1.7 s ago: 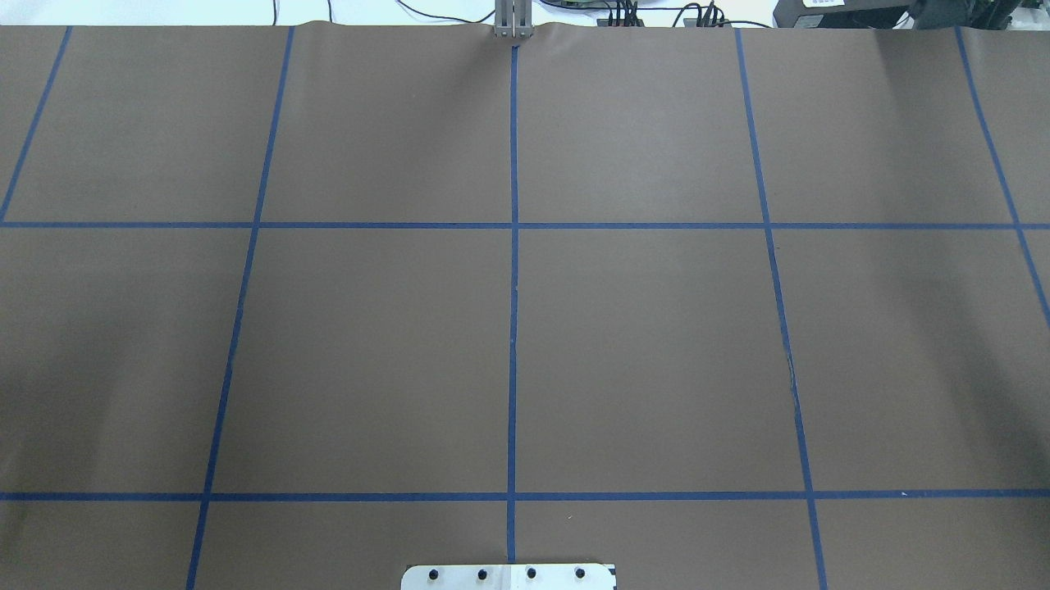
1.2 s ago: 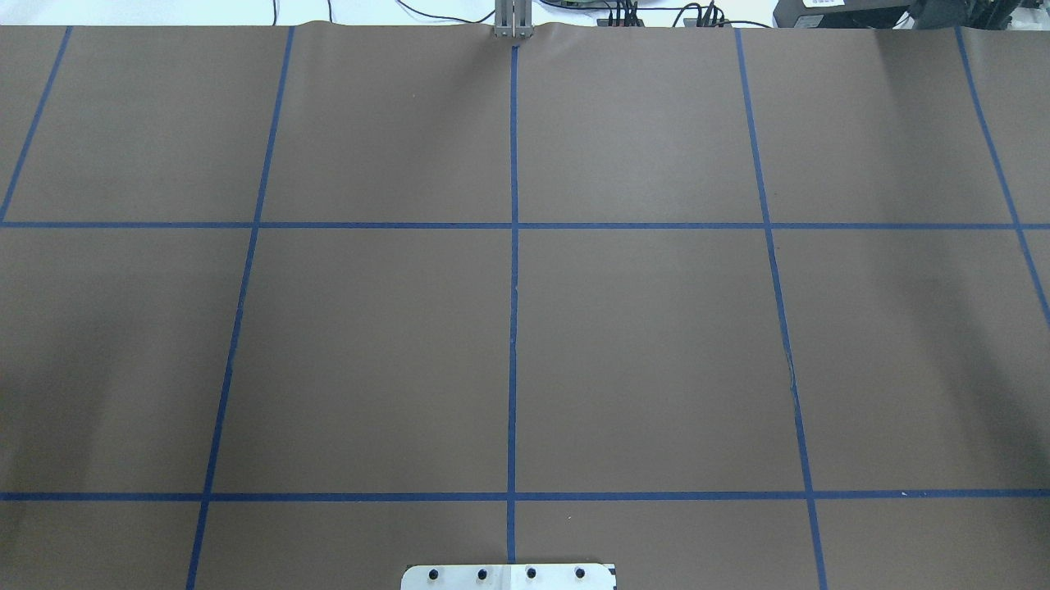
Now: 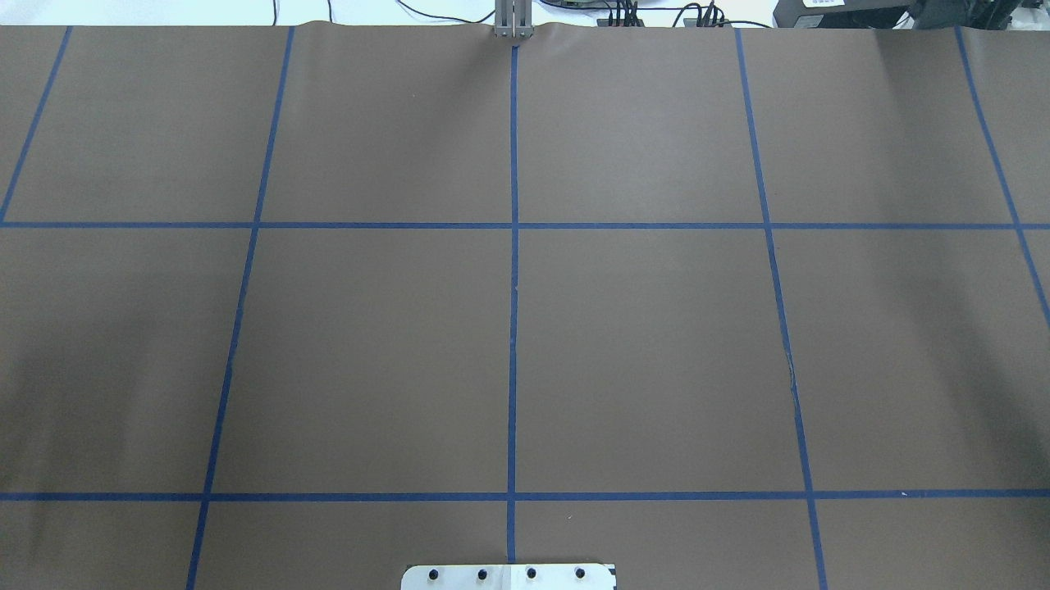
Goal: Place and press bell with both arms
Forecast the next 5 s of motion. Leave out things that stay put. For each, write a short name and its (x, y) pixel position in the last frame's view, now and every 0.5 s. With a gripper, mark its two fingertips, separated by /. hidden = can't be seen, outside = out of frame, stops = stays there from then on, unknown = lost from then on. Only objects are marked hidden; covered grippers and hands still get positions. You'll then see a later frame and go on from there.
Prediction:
light blue bell: hidden hidden hidden (133, 236) (275, 231) (417, 226) (487, 237) (510, 254) stops
robot's left gripper: outside outside (2, 325)/(43, 336) (115, 238)/(159, 246) (289, 219)/(336, 222) (424, 223)/(468, 223) (469, 252)/(511, 251) (491, 268)/(532, 267) (492, 247)/(550, 244) (439, 196)/(500, 193) (299, 183)/(363, 187)
robot's right gripper: outside outside outside outside outside outside outside outside outside (1025, 156)/outside (921, 143)/(973, 129)

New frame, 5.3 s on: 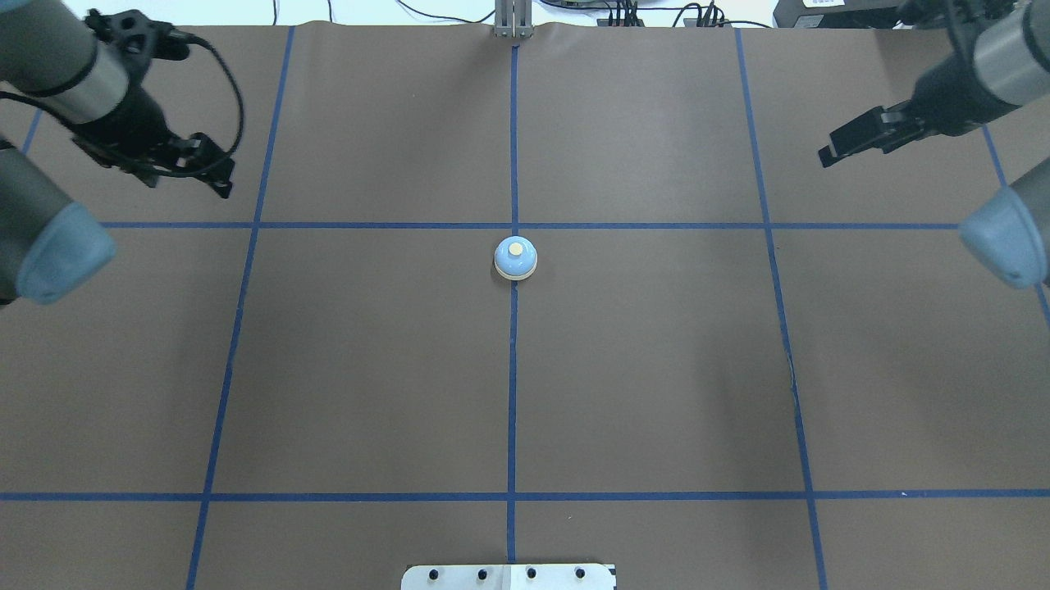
robot's left gripper: (158, 182)/(225, 192) outside/(41, 196) outside outside outside stops
robot's right gripper: (819, 129)/(875, 118) (640, 150)/(704, 140) (511, 163)/(577, 155) (438, 169)/(503, 163) (459, 192)/(493, 187) (505, 204)/(505, 204) (514, 209)/(514, 209) (511, 208)/(511, 208) (511, 211)/(511, 211) stops

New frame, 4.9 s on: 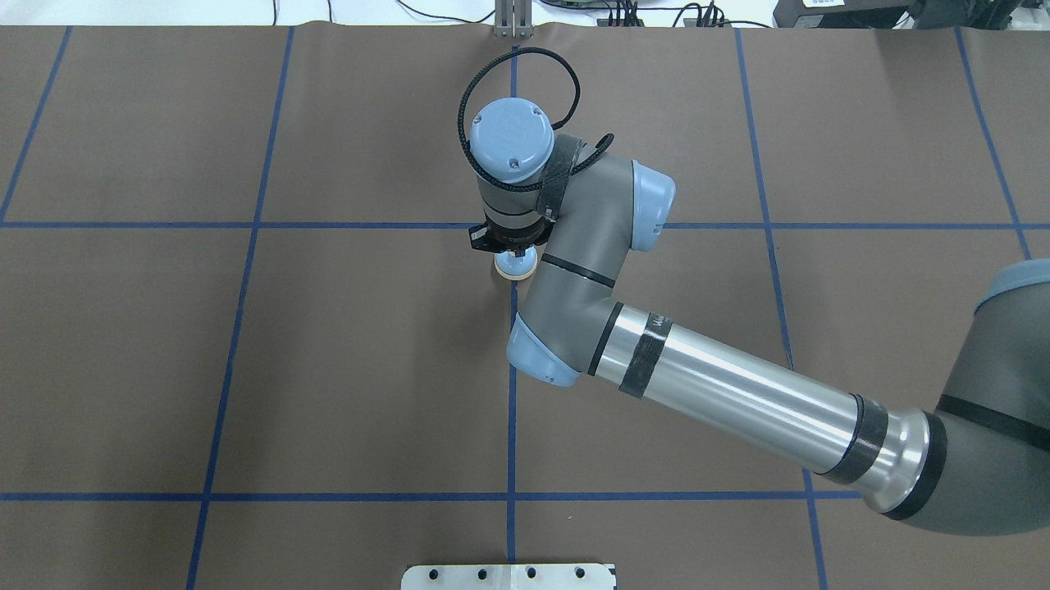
robot's right gripper: (511, 217)/(511, 217) (511, 219)/(511, 219) (504, 211)/(505, 211) (518, 158)/(559, 154) (669, 84)/(730, 76) (902, 52)/(959, 38) outside outside outside outside outside

